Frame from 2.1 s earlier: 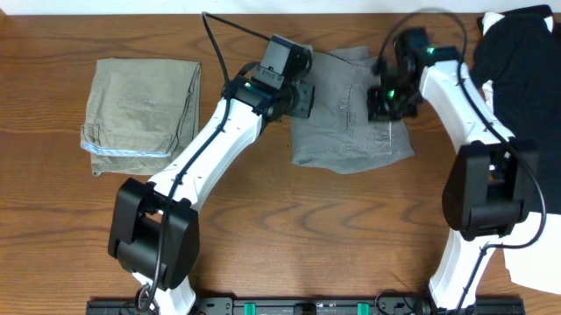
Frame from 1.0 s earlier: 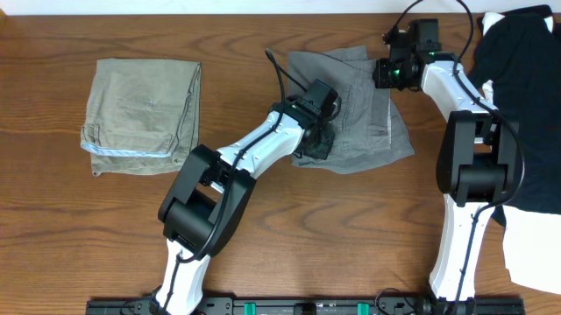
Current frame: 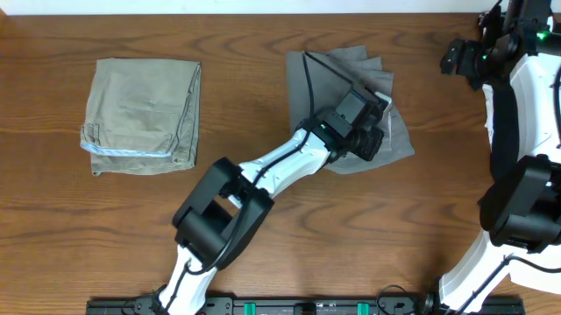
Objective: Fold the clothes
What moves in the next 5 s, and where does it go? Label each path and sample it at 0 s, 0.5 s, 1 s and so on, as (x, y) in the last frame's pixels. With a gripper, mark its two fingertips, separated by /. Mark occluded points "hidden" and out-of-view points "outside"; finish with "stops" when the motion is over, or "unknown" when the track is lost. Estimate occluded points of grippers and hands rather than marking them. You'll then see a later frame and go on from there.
folded dark grey shorts: (345, 112) (332, 109) (319, 105) (306, 101) stops
robot's left gripper: (380, 137)/(383, 139) (377, 147)/(380, 149) (319, 166)/(326, 170) (223, 107)/(236, 109) (232, 90)/(247, 90) (260, 137)/(269, 136) (275, 150)/(283, 148) (279, 151)/(286, 149) (278, 159)/(284, 157) (291, 149)/(293, 149) (294, 155)/(296, 155)
robot's right gripper: (442, 62)/(484, 73) (442, 62)/(484, 73) (442, 62)/(484, 73) (442, 62)/(484, 73) (442, 62)/(484, 73) (434, 66)/(473, 77) (403, 74)/(440, 81) (375, 82)/(410, 85) (346, 105)/(372, 105) (341, 103)/(366, 103) (331, 104)/(354, 102)

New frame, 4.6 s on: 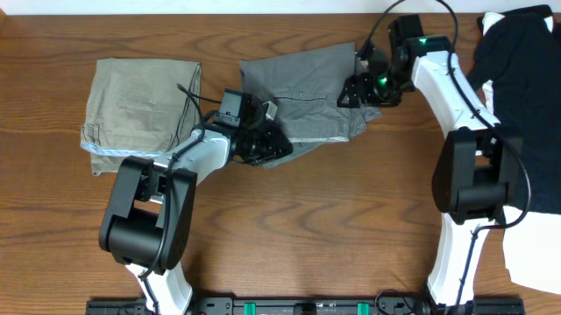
robot's right gripper: (337, 103)/(361, 103) (331, 104)/(353, 102) (331, 104)/(354, 102) (328, 113)/(351, 111) (327, 112)/(350, 109) (328, 118)/(350, 118) (330, 116)/(343, 119) (336, 113)/(336, 113) (340, 96)/(340, 96) (346, 94)/(346, 94) (366, 102)/(367, 102)

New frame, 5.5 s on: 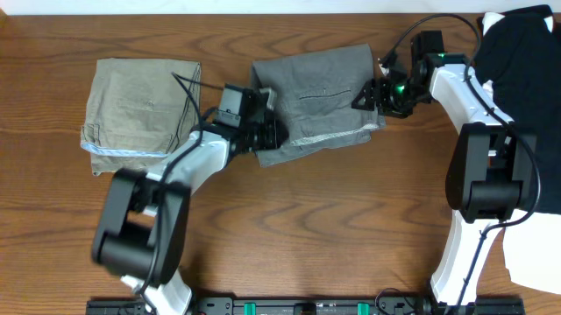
folded dark grey shorts: (315, 102) (315, 102) (315, 102) (318, 104) (319, 105) (321, 107) (321, 108) (322, 108) (323, 108) stops
robot's left gripper: (286, 132)/(290, 132) (284, 98)/(291, 99) (291, 120)/(297, 121) (281, 131)/(286, 131) (259, 122)/(275, 123) (257, 132)/(274, 132) (247, 133)/(273, 132) (259, 127)/(285, 126) (275, 119)/(299, 119) (282, 118)/(307, 119) (283, 114)/(309, 115)
robot's right gripper: (353, 105)/(374, 111) (364, 83)/(365, 83) (356, 109)/(359, 109) (351, 115)/(363, 115) (341, 115)/(367, 115) (341, 118)/(366, 119) (342, 118)/(366, 120) (345, 116)/(374, 119) (353, 109)/(388, 110) (354, 111)/(388, 111) (348, 131)/(375, 130)

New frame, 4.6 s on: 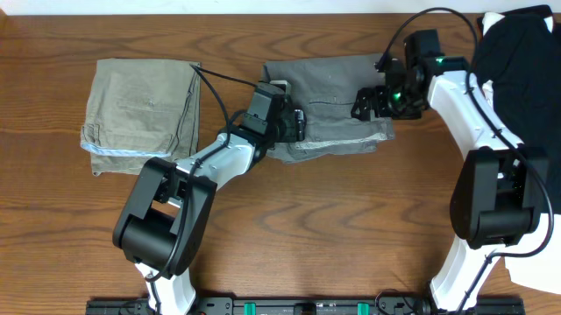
folded dark grey shorts: (326, 107) (328, 107) (329, 107) (325, 112) (321, 117) (316, 118) (309, 113) (297, 100) (297, 100) (293, 103) (288, 111)
robot's left gripper: (283, 118)/(308, 119) (284, 113)/(309, 114) (288, 116)/(301, 115) (286, 128)/(289, 128) (262, 139)/(294, 139) (301, 146)/(320, 151) (286, 153)/(303, 156) (238, 106)/(260, 110) (276, 105)/(299, 101) (294, 136)/(316, 135) (276, 148)/(298, 156)
robot's right gripper: (352, 114)/(386, 113) (346, 133)/(373, 132) (345, 136)/(370, 134) (348, 122)/(376, 121) (355, 113)/(388, 112) (380, 109)/(416, 110) (387, 108)/(429, 111) stops

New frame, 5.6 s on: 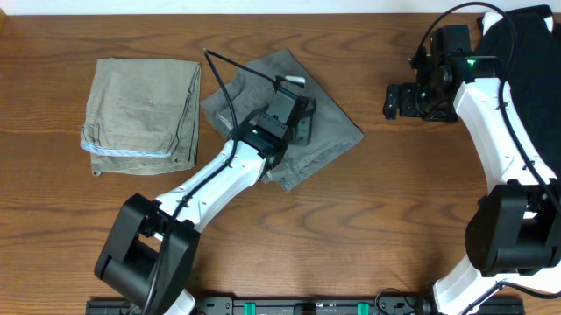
folded dark grey shorts: (281, 120) (281, 120) (286, 128) (290, 137) stops
robot's left gripper: (288, 112)/(311, 115) (327, 116)/(345, 119) (331, 146)/(348, 149) (324, 162)/(341, 166) (280, 139)/(306, 143) (239, 140)/(266, 137) (236, 149)/(267, 145) (235, 151)/(266, 143) (233, 154)/(269, 142) (235, 153)/(267, 142) (253, 146)/(260, 143)

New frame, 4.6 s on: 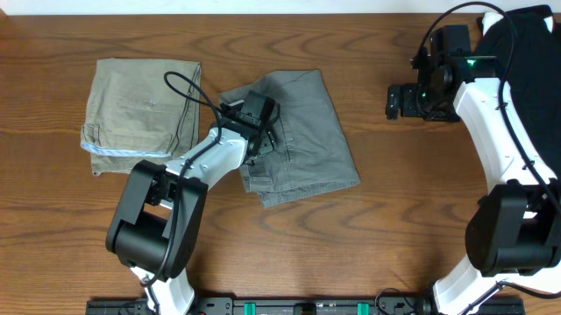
folded dark grey shorts: (290, 137) (289, 137) (261, 120) (220, 103) (171, 93) (149, 101) (146, 109) stops
robot's left gripper: (239, 151)/(265, 141) (255, 144)/(258, 143) (250, 117)/(252, 117) (195, 88)/(197, 89) (151, 75)/(153, 75) (106, 62)/(118, 66) (77, 74)/(93, 75) (157, 94)/(170, 93) (180, 135)/(189, 133) (182, 114)/(191, 111) (203, 79)/(239, 77)

